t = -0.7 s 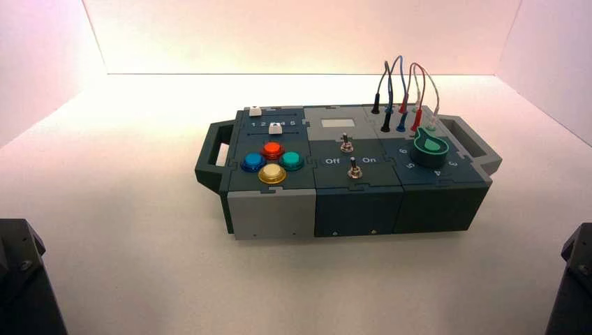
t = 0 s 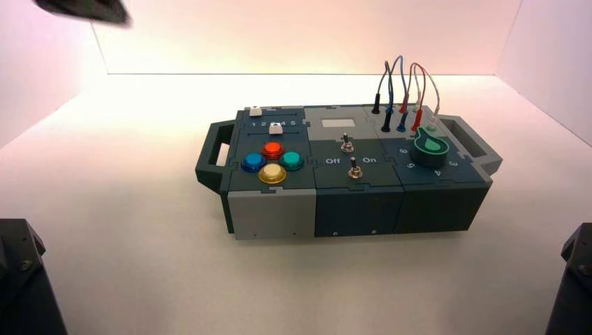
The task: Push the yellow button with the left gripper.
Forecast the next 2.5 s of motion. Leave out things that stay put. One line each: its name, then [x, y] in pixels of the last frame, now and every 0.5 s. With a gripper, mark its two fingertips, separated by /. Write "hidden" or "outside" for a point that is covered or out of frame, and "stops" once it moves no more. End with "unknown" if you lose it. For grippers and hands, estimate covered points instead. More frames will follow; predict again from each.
robot's left gripper: [116, 14]/[116, 14] [207, 82]/[207, 82] [235, 111]/[235, 111] [273, 155]/[273, 155] [271, 168]/[272, 169] [268, 157]/[268, 157]
robot's right gripper: outside outside [499, 1]/[499, 1] [496, 9]/[496, 9] [497, 6]/[497, 6] [499, 1]/[499, 1]

